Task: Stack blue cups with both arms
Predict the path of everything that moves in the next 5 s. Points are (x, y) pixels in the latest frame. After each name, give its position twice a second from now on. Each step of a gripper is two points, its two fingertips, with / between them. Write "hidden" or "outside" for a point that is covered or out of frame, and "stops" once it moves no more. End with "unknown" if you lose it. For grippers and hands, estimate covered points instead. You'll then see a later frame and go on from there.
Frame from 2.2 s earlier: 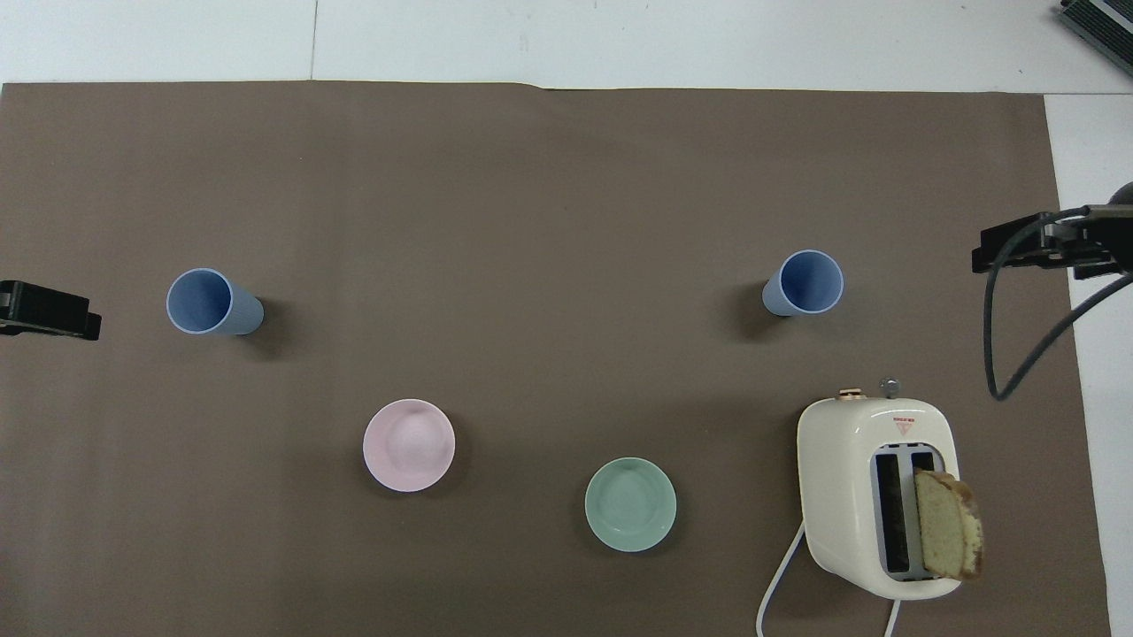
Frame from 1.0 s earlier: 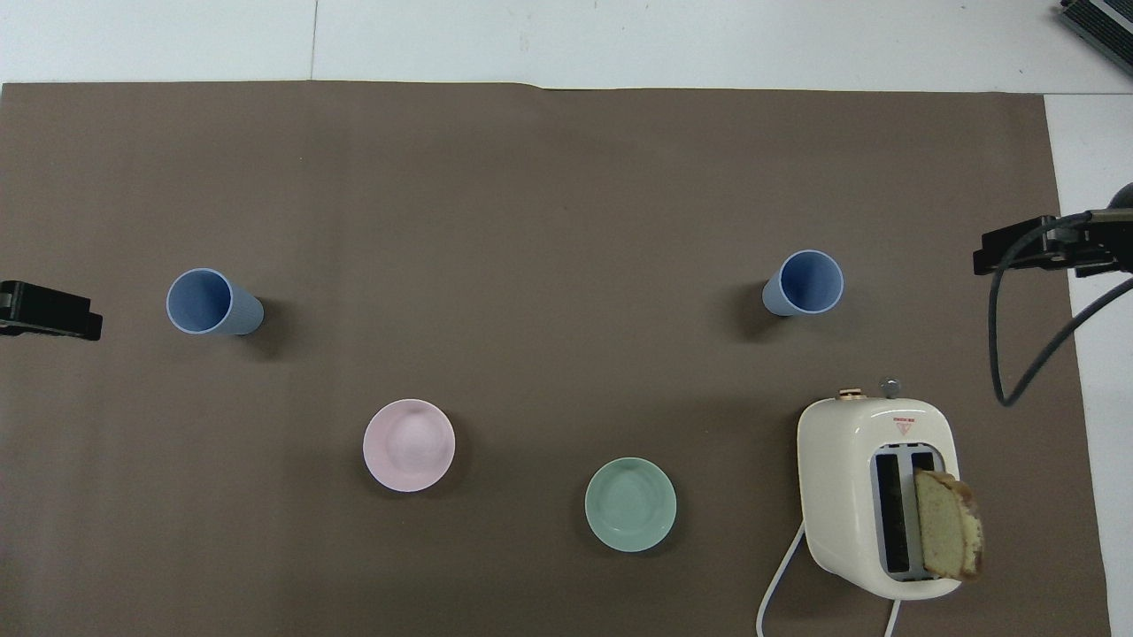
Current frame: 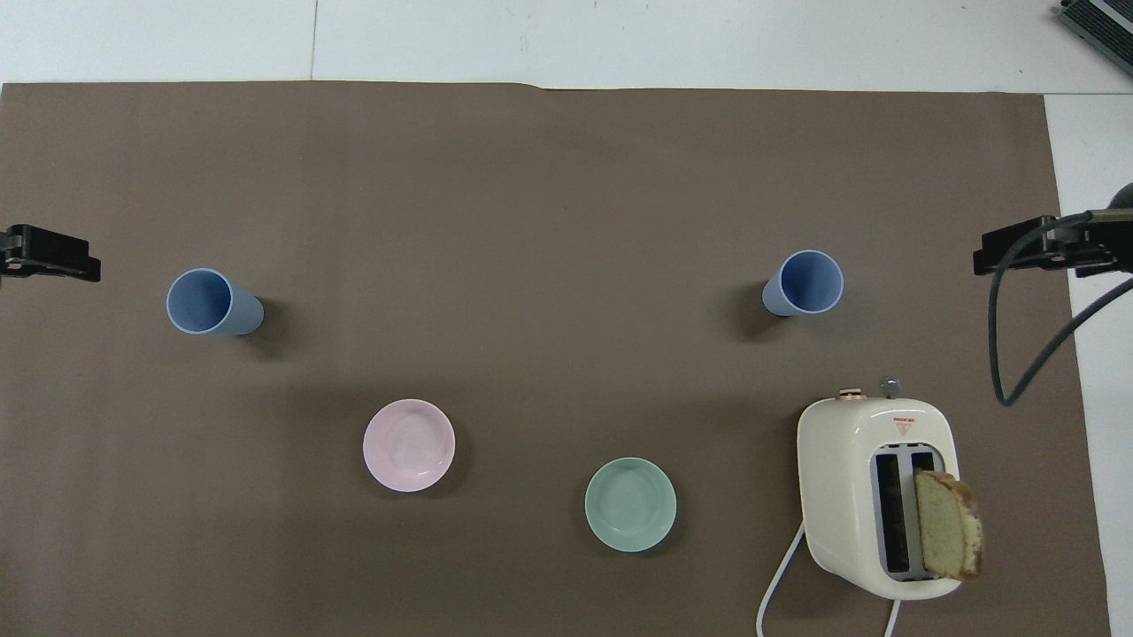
blue cup: (212, 304) (212, 304) (212, 304) (212, 304) (212, 304) (213, 296) (227, 261) (326, 269) (506, 290) (522, 299) (524, 309)
robot's left gripper: (83, 267)/outside (132, 266)/(52, 276) (176, 297)/(105, 310) (193, 304)/(125, 318) (183, 305)/(148, 313) (165, 290)/(161, 291) (206, 260)/(202, 261) (362, 268)/(358, 269) (486, 299)/(483, 300) (495, 305)/(492, 307) (496, 315)/(493, 316)

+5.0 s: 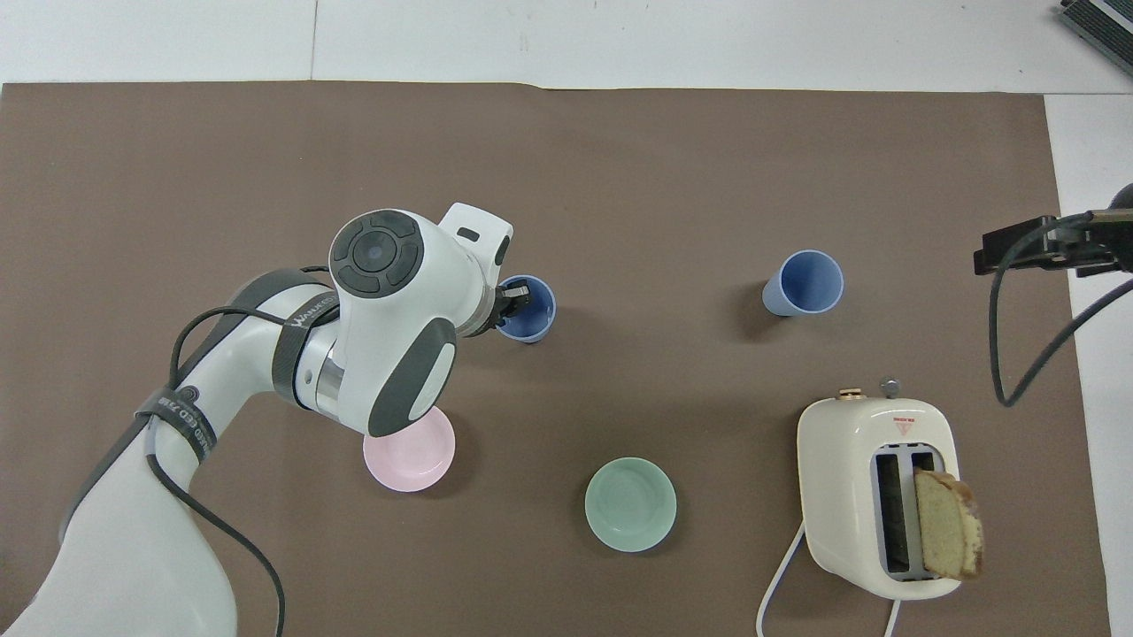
blue cup: (804, 285) (804, 285) (804, 285) (804, 285) (804, 285) (804, 285) (804, 285) (804, 285) (804, 285) (805, 281) (799, 260)
robot's left gripper: (496, 315)/(493, 316) (502, 304)/(470, 316) (433, 262)/(365, 284) (301, 270)/(222, 278) (214, 292)/(125, 289) (175, 310)/(75, 306) (150, 318)/(47, 316) (136, 326)/(30, 325) stops
robot's right gripper: (1079, 265)/(982, 263) (1079, 265)/(982, 263) (1079, 265)/(982, 263) (1048, 250)/(957, 249) (985, 257)/(905, 256) (921, 260)/(851, 264) (893, 269)/(827, 275) (871, 268)/(808, 277) (847, 276)/(819, 281) (833, 275)/(830, 276) (826, 260)/(823, 261)

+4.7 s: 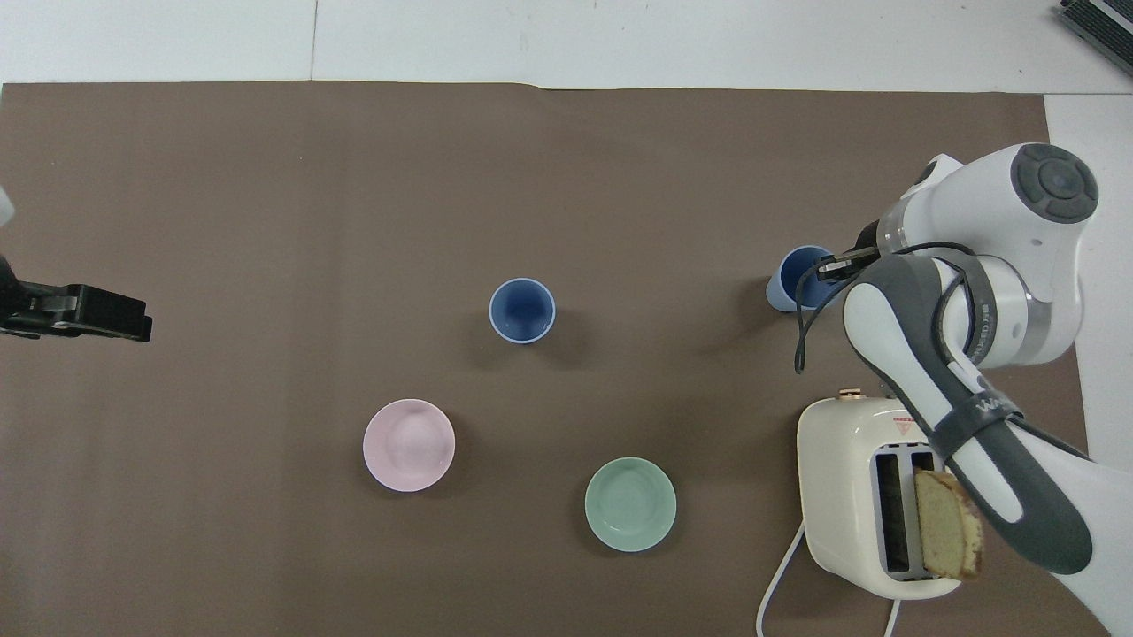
blue cup: (805, 280) (791, 253) (718, 250) (618, 265) (554, 283) (513, 293) (517, 290) (519, 296) (520, 299) stops
robot's right gripper: (833, 275)/(830, 276) (829, 248)/(826, 249) (750, 250)/(746, 250) (651, 270)/(647, 270) (579, 282)/(575, 283) (552, 295)/(548, 295) (557, 288)/(553, 288) (559, 299)/(556, 299) (560, 303)/(557, 304) (572, 302)/(545, 303) (601, 296)/(530, 300)

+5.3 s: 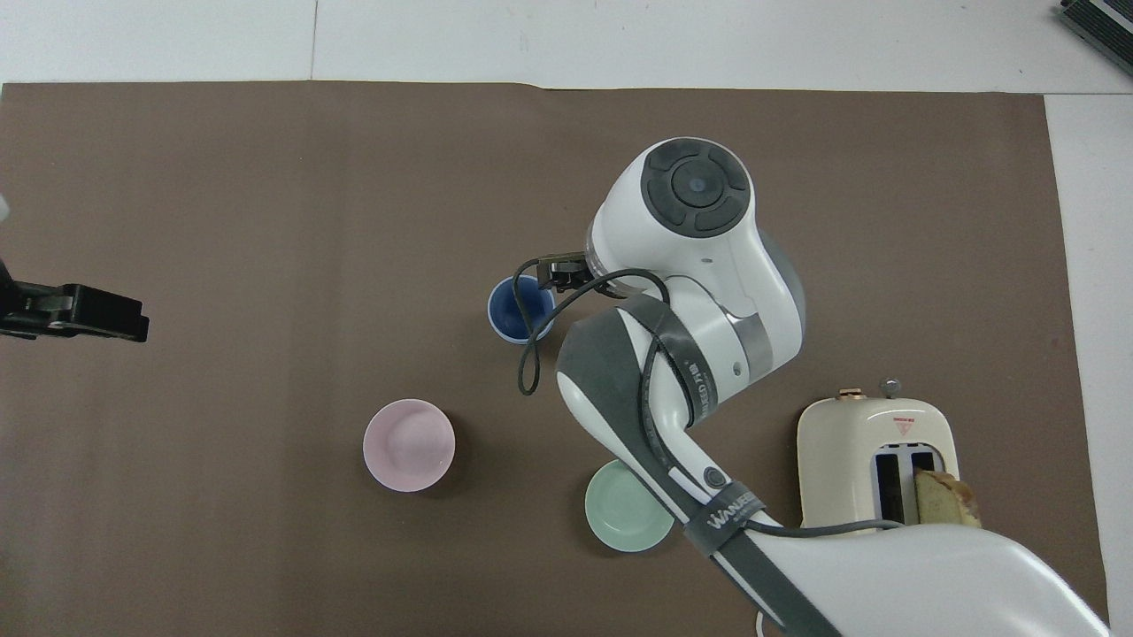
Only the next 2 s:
robot's right gripper: (632, 283)/(561, 286) (797, 249)/(718, 250) (962, 241)/(876, 233) (1071, 245)/(978, 234) (1097, 250)/(1000, 237)

